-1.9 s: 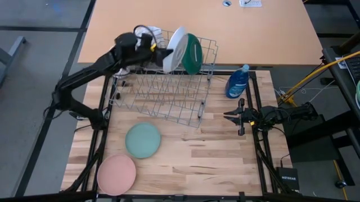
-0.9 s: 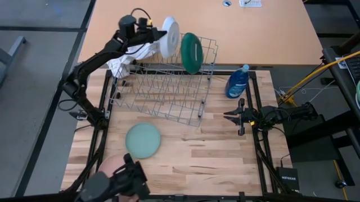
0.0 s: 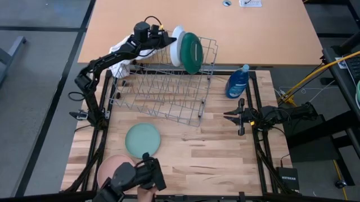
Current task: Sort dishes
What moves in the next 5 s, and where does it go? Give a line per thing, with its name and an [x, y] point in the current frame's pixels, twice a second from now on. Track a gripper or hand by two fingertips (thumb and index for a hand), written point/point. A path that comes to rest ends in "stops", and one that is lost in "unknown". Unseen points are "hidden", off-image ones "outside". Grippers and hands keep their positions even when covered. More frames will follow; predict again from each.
human hand: [141, 186]/[155, 187] [143, 185]/[158, 184] [149, 180]/[164, 179] [150, 177]/[165, 176] [143, 172]/[158, 171] outside outside outside outside outside outside
robot's left gripper: [177, 39]/[177, 39] [176, 41]/[176, 41] [179, 44]/[179, 44] [178, 43]/[180, 42] [172, 40]/[174, 38] [172, 32]/[173, 31] [180, 49]/[178, 51] [158, 75]/[159, 79] [147, 115]/[150, 120] [149, 144]/[152, 149] [150, 153]/[153, 159]

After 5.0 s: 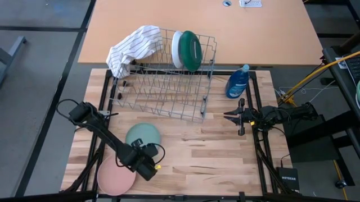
light green plate: [143, 140] [143, 140] [143, 140] [143, 140] [147, 126] [151, 109] [156, 92] [158, 51] [158, 45] [161, 44] [164, 43]
robot's left gripper: [150, 153]/[153, 159] [151, 151]/[153, 156] [150, 150]/[153, 155] [150, 149]/[153, 154] [154, 149]/[154, 149] [161, 147]/[161, 147] [156, 100]/[156, 100] [160, 54]/[160, 54] [160, 43]/[160, 43] [167, 37]/[167, 37] [167, 37]/[167, 37]

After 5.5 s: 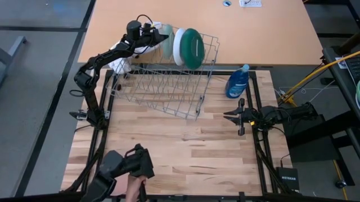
human hand: [131, 173]/[145, 176] [133, 170]/[146, 173] [133, 169]/[145, 173] [132, 168]/[143, 172] [133, 167]/[146, 170] [135, 166]/[149, 167] [130, 164]/[145, 164] [121, 162]/[136, 162] [114, 163]/[128, 163] outside outside
robot's left gripper: [169, 37]/[169, 37] [168, 34]/[168, 34] [171, 37]/[171, 37] [171, 40]/[171, 40] [169, 41]/[169, 41] [167, 40]/[167, 40] [163, 38]/[165, 38] [159, 36]/[161, 35] [156, 31]/[158, 33] [159, 67]/[159, 70] [146, 111]/[147, 115]

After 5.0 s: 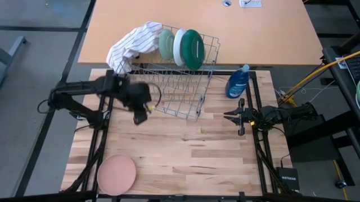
pink plate: [116, 175] [116, 175] [116, 175] [116, 175] [116, 175] [116, 175] [116, 173] [116, 172] [119, 170] [145, 161] [186, 131]
robot's left gripper: [146, 111]/[147, 115] [139, 142]/[143, 145] [131, 167]/[136, 169] [134, 177]/[139, 178] [134, 176]/[139, 178] [133, 176]/[138, 178] [133, 175]/[137, 177] [135, 176]/[135, 176] [138, 175]/[138, 175] [151, 171]/[151, 171] [183, 143]/[183, 143]

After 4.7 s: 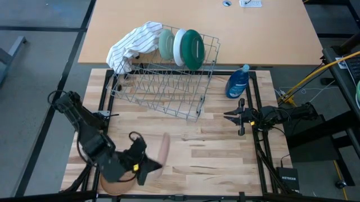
pink plate: [161, 156] [191, 112] [196, 84] [190, 83] [188, 86] [186, 87] stops
robot's left gripper: [162, 165]/[162, 165] [193, 122]/[193, 122] [193, 90]/[193, 90] [189, 87]/[189, 87] [187, 89]/[187, 89] [182, 88]/[182, 88] [179, 85]/[181, 86] [177, 84]/[178, 84] [172, 81]/[173, 81] [151, 103]/[153, 105] [129, 131]/[132, 134]

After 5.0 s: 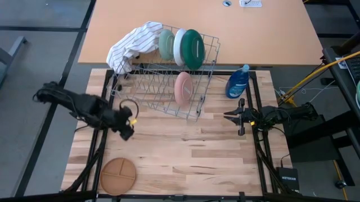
brown divided plate: [118, 176] [118, 176] [118, 176] [118, 176] [118, 176] [118, 176] [118, 176] [117, 176] [116, 176] [117, 172] [120, 165]
robot's left gripper: [129, 131]/[132, 134] [127, 166]/[130, 171] [124, 188]/[127, 193] [124, 191]/[126, 196] [127, 187]/[130, 192] [132, 184]/[135, 188] [134, 174]/[138, 178] [132, 171]/[136, 174] [132, 171]/[136, 174] [134, 170]/[137, 171] [139, 171]/[139, 171]

